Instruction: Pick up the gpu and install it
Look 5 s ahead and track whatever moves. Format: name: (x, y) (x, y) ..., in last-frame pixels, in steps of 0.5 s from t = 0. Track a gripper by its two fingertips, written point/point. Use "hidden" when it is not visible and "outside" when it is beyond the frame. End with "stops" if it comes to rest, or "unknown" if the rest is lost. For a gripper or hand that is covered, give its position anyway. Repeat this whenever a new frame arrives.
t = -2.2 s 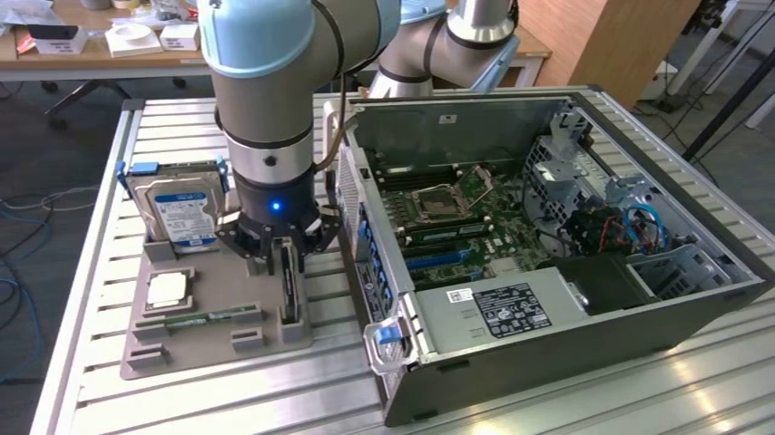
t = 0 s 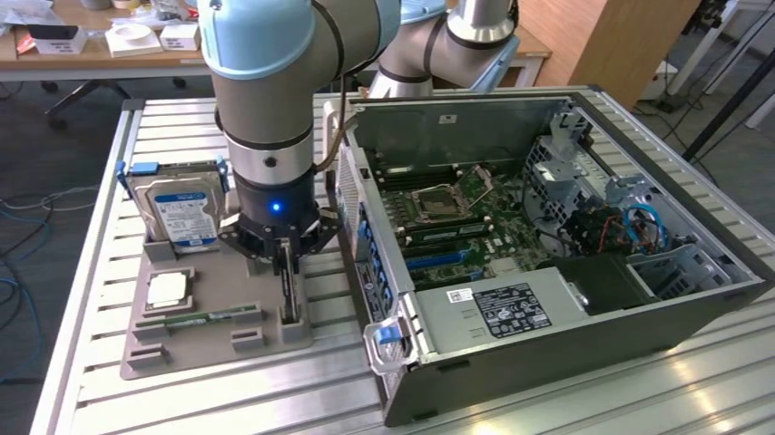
graphics card (GPU): (288, 273) (288, 273) (288, 273) (288, 273) (288, 273) (288, 272) (288, 270) (287, 268) (286, 261) (285, 253) (283, 245)
gripper: (294, 270)/(278, 271) (294, 270)/(278, 271) (293, 270)/(279, 271) (293, 270)/(279, 271) (293, 270)/(279, 271) (293, 270)/(279, 271) (292, 267)/(279, 268) (292, 264)/(278, 266) (292, 261)/(278, 263) (291, 255)/(277, 256) (290, 245)/(276, 247)

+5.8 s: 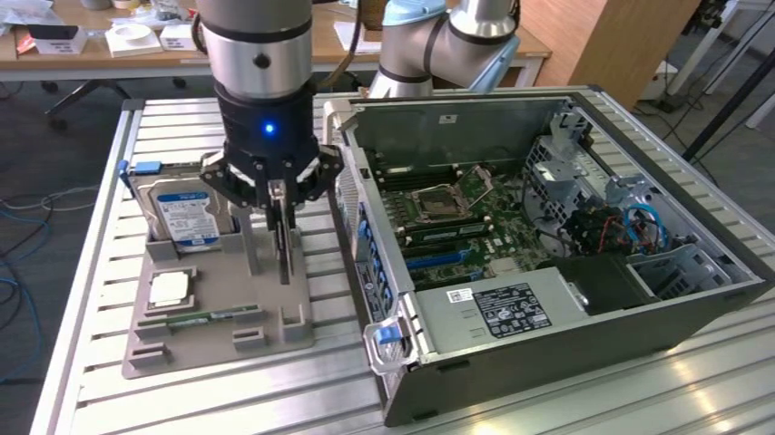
graphics card (GPU): (281, 232) (280, 216) (279, 203) (277, 186) (276, 173) (275, 163) (274, 152) (274, 143) (274, 140) (282, 138) (294, 138)
gripper: (288, 222)/(273, 224) (287, 209)/(271, 210) (286, 195)/(269, 197) (284, 182)/(267, 183) (283, 170)/(266, 171) (282, 159)/(264, 160) (282, 149)/(263, 150) (282, 141)/(263, 142) (282, 139)/(263, 140) (282, 138)/(263, 140) (293, 138)/(275, 139)

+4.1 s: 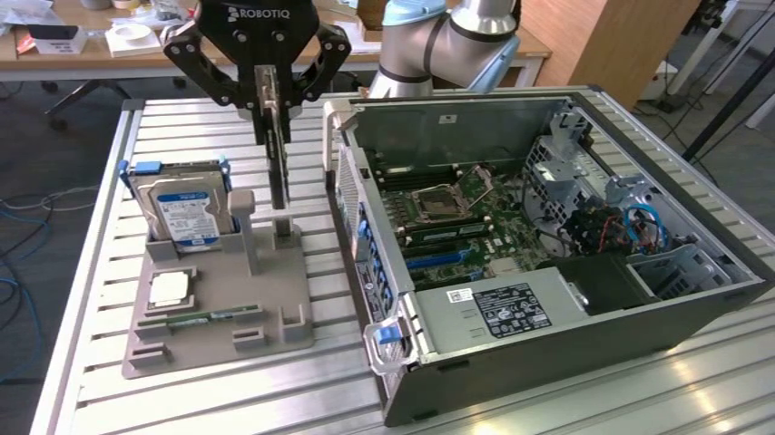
graphics card (GPU): (274, 139) (285, 138) (296, 138) (307, 137) (325, 136) (348, 134) (372, 133) (388, 132) (404, 131) (420, 130) (434, 129)
gripper: (282, 139)/(263, 140) (284, 138)/(265, 139) (296, 137)/(277, 139) (309, 137)/(290, 138) (332, 135)/(315, 136) (358, 133)/(341, 134) (372, 132)/(355, 133) (387, 131)/(371, 132) (402, 130)/(386, 131) (416, 129)/(400, 130) (433, 127)/(418, 128)

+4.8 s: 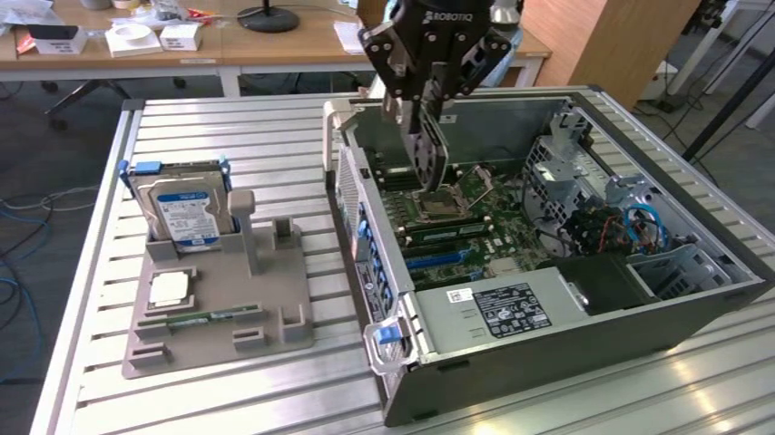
graphics card (GPU): (429, 129) (443, 129) (456, 129) (466, 128) (476, 127) (485, 127) (494, 126) (502, 125) (510, 125) (517, 124) (520, 124)
gripper: (426, 128)/(411, 129) (442, 127)/(427, 128) (455, 126)/(440, 127) (466, 125)/(452, 126) (477, 124)/(462, 125) (487, 124)/(473, 125) (497, 123)/(483, 124) (508, 122)/(495, 123) (519, 122)/(506, 122) stops

